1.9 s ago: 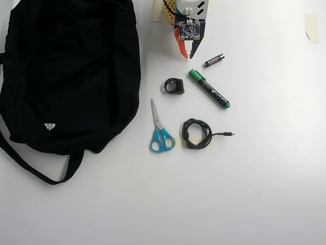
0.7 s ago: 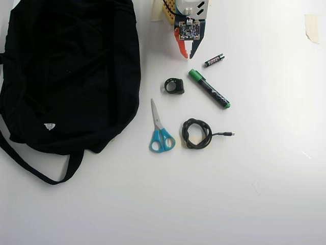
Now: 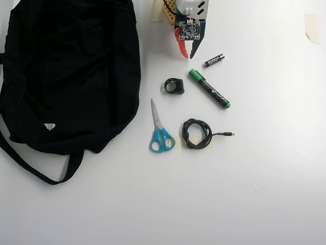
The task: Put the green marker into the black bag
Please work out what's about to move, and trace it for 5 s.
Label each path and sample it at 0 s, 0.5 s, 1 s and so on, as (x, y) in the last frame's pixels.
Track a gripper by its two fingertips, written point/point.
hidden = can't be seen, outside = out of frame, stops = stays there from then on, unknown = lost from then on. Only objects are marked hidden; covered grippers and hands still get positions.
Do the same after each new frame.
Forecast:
gripper: (190, 58)/(190, 58) (191, 63)/(191, 63) (209, 68)/(209, 68) (211, 80)/(211, 80) (214, 98)/(214, 98) (216, 110)/(216, 110) (216, 128)/(216, 128) (211, 132)/(211, 132) (207, 132)/(207, 132) (215, 134)/(215, 134) (218, 118)/(218, 118)

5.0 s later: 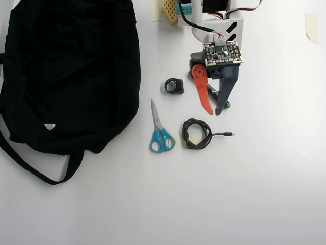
gripper: (218, 118)/(218, 118) (220, 89)/(220, 90) (219, 83)/(219, 83) (223, 82)/(223, 82) (222, 79)/(222, 79) (218, 75)/(218, 75) (221, 77)/(218, 83) (222, 80)/(220, 86) (222, 84)/(219, 90) (222, 84)/(217, 95) (220, 84)/(215, 96)

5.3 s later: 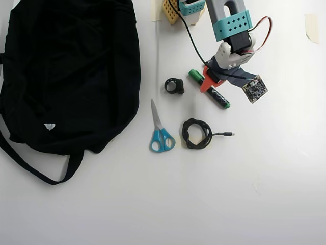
green marker: (209, 89) (209, 89) (209, 89) (209, 89) (209, 89) (212, 87) (214, 85) (214, 83) (215, 80) (216, 79) (210, 78)
gripper: (219, 85)/(215, 96) (219, 88)/(215, 99) (220, 90)/(215, 101) (220, 89)/(215, 100) (219, 91)/(214, 102) (219, 92)/(217, 98) (220, 92)/(218, 94) (219, 90)/(218, 93) (222, 89)/(221, 92) (223, 87)/(222, 90) (218, 83)/(216, 86)

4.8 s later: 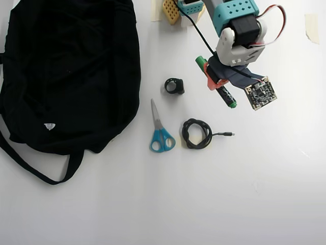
green marker: (216, 82) (201, 74) (181, 69) (145, 60) (99, 44) (90, 47) (81, 49) (77, 50) stops
gripper: (221, 90)/(219, 93) (209, 81)/(206, 83) (186, 81)/(182, 83) (149, 73)/(145, 73) (98, 55)/(94, 54) (65, 39)/(62, 36) (73, 49)/(67, 44) (172, 93)/(172, 93) (191, 76)/(191, 76) (197, 65)/(197, 65) (195, 58)/(195, 58)

